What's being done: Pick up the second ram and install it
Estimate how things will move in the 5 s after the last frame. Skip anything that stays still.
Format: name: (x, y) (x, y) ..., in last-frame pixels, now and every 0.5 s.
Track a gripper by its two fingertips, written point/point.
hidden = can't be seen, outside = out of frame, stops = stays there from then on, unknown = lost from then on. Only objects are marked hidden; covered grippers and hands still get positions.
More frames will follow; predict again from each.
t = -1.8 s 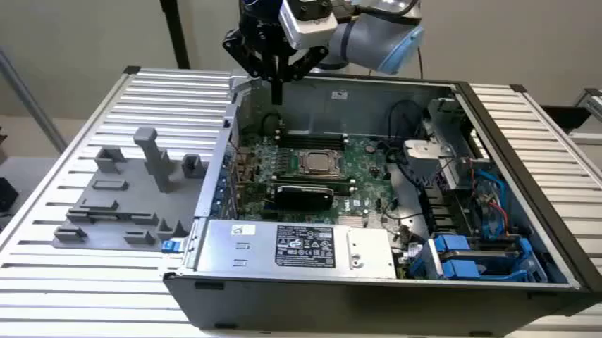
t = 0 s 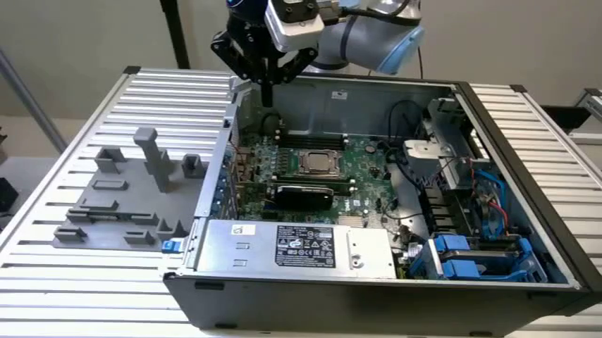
gripper: (271, 104)/(271, 104) (254, 108)/(254, 108) (237, 110)/(237, 110) (220, 112)/(220, 112) (203, 114)/(203, 114) (187, 118)/(187, 118) (171, 122)/(171, 122) (156, 126)/(156, 126) (141, 130)/(141, 130) (126, 135)/(126, 135) (112, 139)/(112, 139)

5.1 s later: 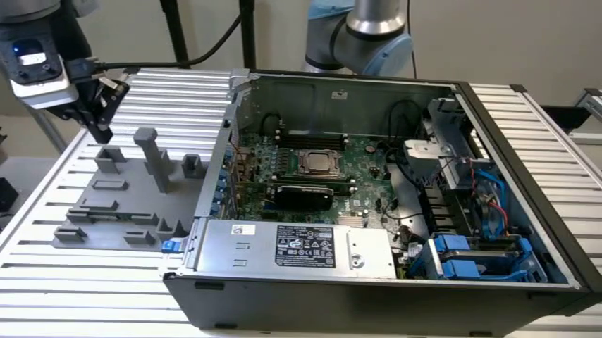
gripper: (109, 140)/(109, 140) (95, 144)/(95, 144) (89, 149)/(89, 149) (86, 154)/(86, 154) (84, 159)/(84, 159) stops

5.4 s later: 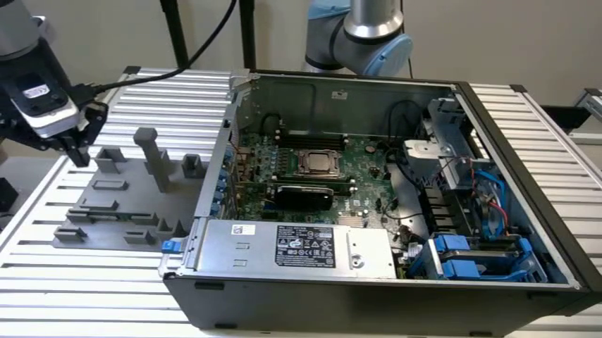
gripper: (85, 163)/(85, 163) (86, 165)/(86, 165) (87, 167)/(87, 167) (88, 168)/(88, 168) (89, 170)/(89, 170) (90, 172)/(90, 172) (91, 173)/(91, 173) (92, 174)/(92, 174) (93, 176)/(93, 176) stops

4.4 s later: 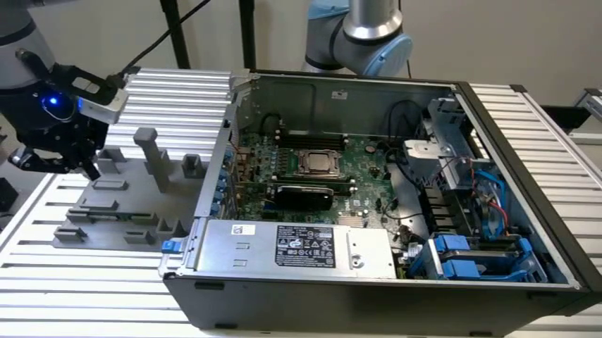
gripper: (94, 177)/(94, 177) (95, 179)/(95, 179) (96, 181)/(96, 181) (97, 184)/(97, 184) (99, 186)/(99, 186) (101, 189)/(101, 189) (105, 191)/(105, 191) (119, 169)/(94, 209) (121, 172)/(95, 214) (122, 176)/(97, 218) (122, 180)/(98, 222)

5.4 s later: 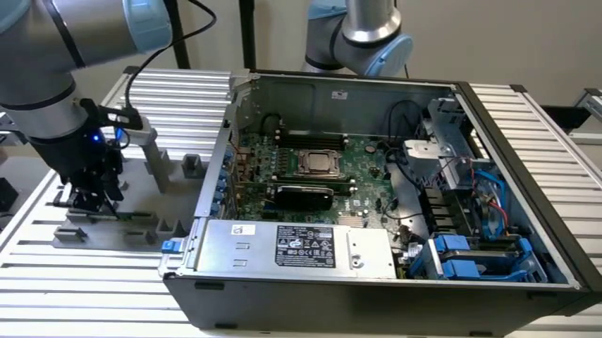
gripper: (123, 182)/(99, 225) (123, 185)/(99, 227) (124, 188)/(101, 230) (125, 190)/(102, 232) (125, 191)/(103, 233) (124, 191)/(103, 234) (124, 191)/(103, 234) (124, 192)/(104, 234) (118, 215)/(117, 217) stops

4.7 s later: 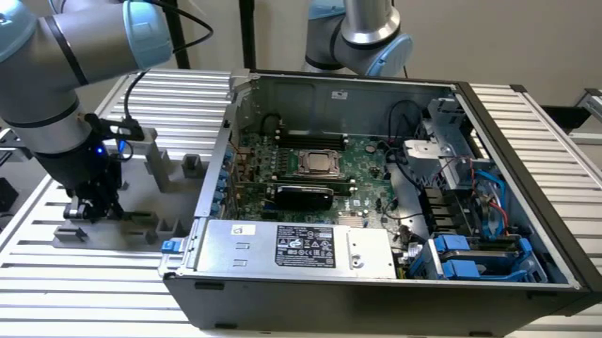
green RAM stick: (112, 217) (112, 217) (111, 216) (108, 213) (104, 207) (100, 199) (95, 190) (91, 181) (89, 171) (93, 160) (100, 148)
gripper: (118, 216)/(118, 216) (118, 216)/(118, 216) (118, 216)/(118, 216) (116, 214)/(116, 214) (113, 209)/(113, 209) (107, 200)/(107, 200) (101, 192)/(101, 192) (96, 182)/(96, 182) (95, 172)/(95, 172) (100, 161)/(100, 161) (108, 150)/(108, 150)

